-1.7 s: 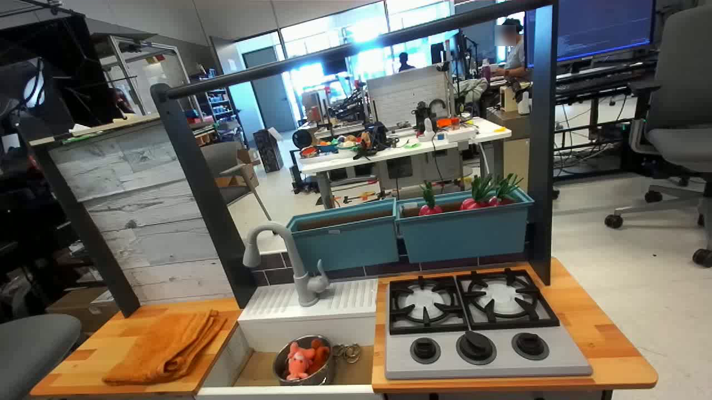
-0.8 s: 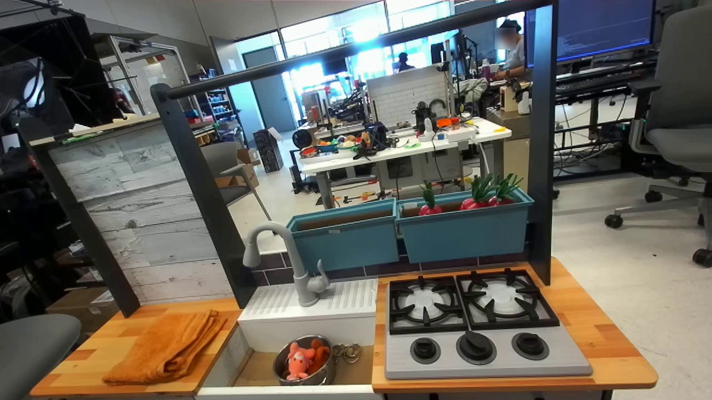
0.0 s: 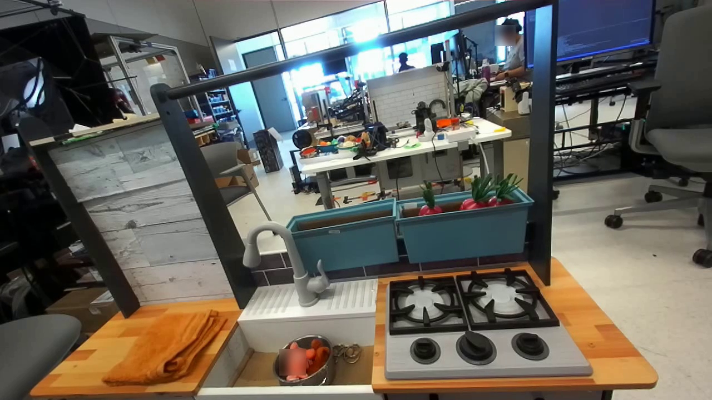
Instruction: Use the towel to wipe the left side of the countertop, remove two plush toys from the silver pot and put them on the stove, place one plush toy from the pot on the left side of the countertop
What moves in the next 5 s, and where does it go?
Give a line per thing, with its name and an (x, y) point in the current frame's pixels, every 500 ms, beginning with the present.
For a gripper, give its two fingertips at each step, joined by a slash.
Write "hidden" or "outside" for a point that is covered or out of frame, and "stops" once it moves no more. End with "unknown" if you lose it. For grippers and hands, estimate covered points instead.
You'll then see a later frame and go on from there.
gripper: outside (56, 206)/(12, 210) (140, 218)/(78, 223) (183, 221)/(127, 218) (194, 228)/(145, 229) (171, 256)/(135, 253) (192, 312)/(162, 310) (199, 317)/(169, 314) (191, 346)/(162, 343) stops

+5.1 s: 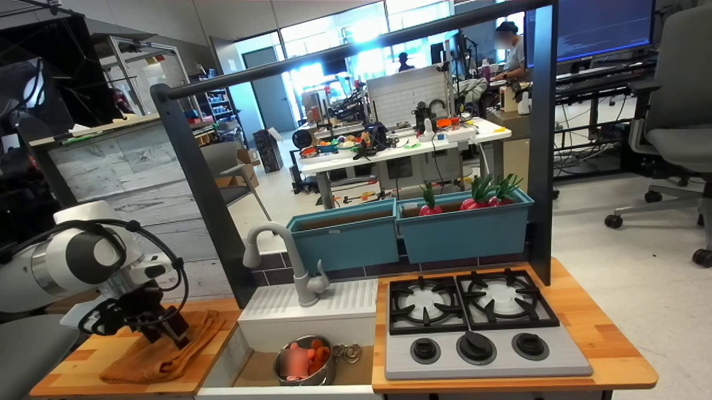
orange towel: (164, 348) (122, 357) (155, 336) (138, 344) (123, 351) (118, 354) (151, 356) (162, 355) (123, 348) (186, 321) (175, 336)
gripper: (185, 346)/(161, 343) (139, 359)/(111, 357) (180, 343)/(159, 336) (221, 338)/(204, 327) (144, 360)/(118, 356) (146, 361)/(121, 359) (200, 366)/(181, 357) (180, 365)/(159, 358) (137, 353)/(110, 351) (214, 316)/(196, 307) (218, 337)/(201, 326)

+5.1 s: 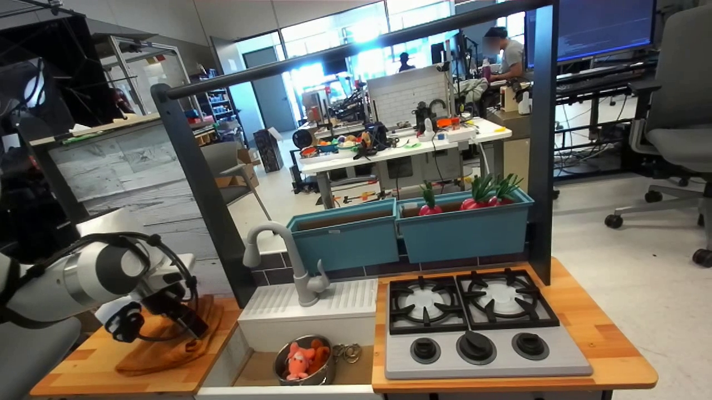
orange towel: (172, 339) (131, 343) (107, 346) (106, 347) (106, 349) (119, 349) (137, 350) (149, 352) (105, 352) (149, 338) (169, 339)
gripper: (208, 340)/(190, 329) (130, 351)/(106, 343) (166, 347)/(146, 335) (194, 351)/(178, 336) (152, 356)/(134, 343) (157, 352)/(140, 340) (216, 350)/(204, 337) (181, 356)/(166, 346) (132, 355)/(114, 347) (195, 340)/(179, 329) (212, 343)/(196, 332)

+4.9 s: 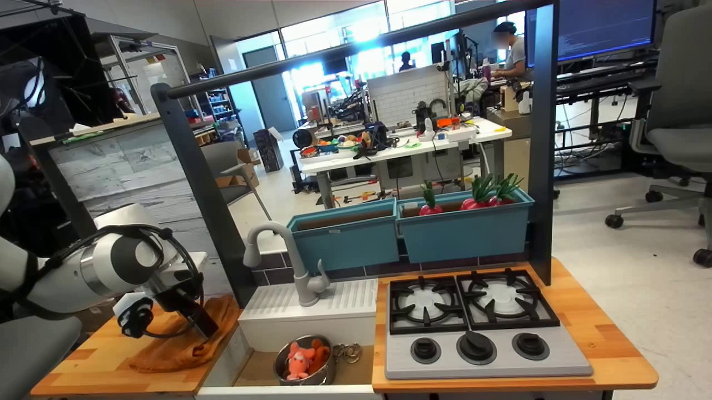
orange towel: (187, 336) (119, 350) (119, 349) (153, 341) (163, 340) stops
gripper: (218, 342)/(203, 330) (156, 354)/(138, 343) (136, 354)/(118, 343) (188, 347)/(174, 334) (185, 320)/(168, 313) (202, 293)/(193, 290) (268, 321)/(256, 317) (275, 328)/(262, 325) (310, 351)/(293, 341) (302, 349)/(285, 336) (315, 381)/(303, 371)

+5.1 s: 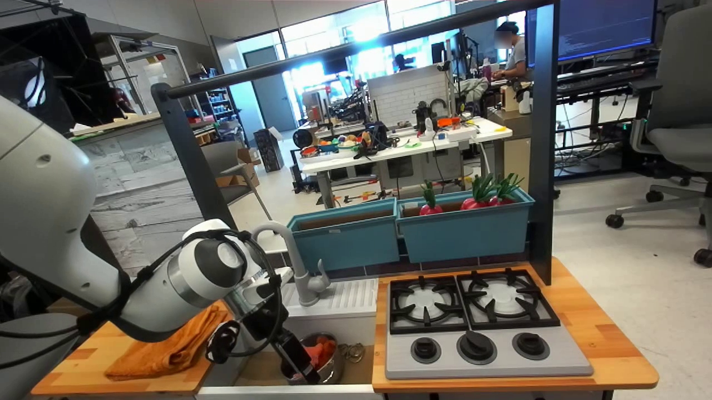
pink plush toy: (307, 359) (318, 353) (317, 349) (318, 351) (318, 354) (318, 354) (317, 352) (312, 343) (314, 342) (319, 353) (324, 358)
gripper: (317, 381)/(305, 372) (325, 378)/(321, 375) (324, 372)/(322, 371) (319, 365)/(318, 364) (328, 379)/(324, 377) (329, 382)/(322, 379) (323, 366)/(309, 359) (320, 345)/(308, 337) (316, 338)/(306, 332) (318, 349)/(315, 346) (324, 361)/(323, 361)

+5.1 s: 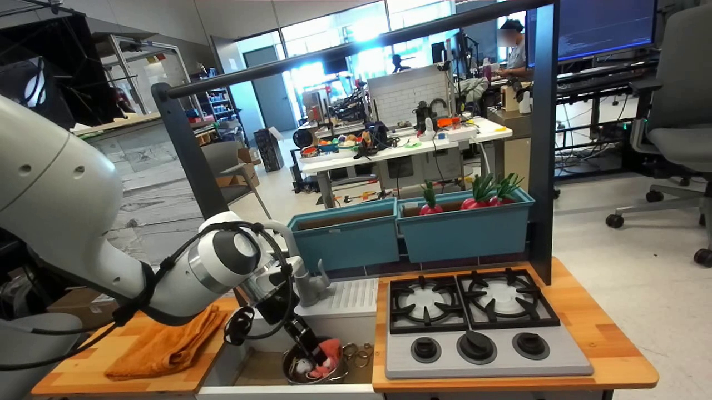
pink plush toy: (325, 358) (333, 349) (355, 308) (378, 264) (410, 304) (416, 309) stops
gripper: (324, 361)/(324, 360) (330, 348)/(329, 347) (341, 306)/(340, 305) (373, 260)/(373, 259) (406, 292)/(407, 288) (410, 298)/(412, 288) (460, 328)/(445, 310) (466, 330)/(444, 312) (482, 318)/(442, 305) (467, 266)/(422, 270) (377, 255)/(340, 263)

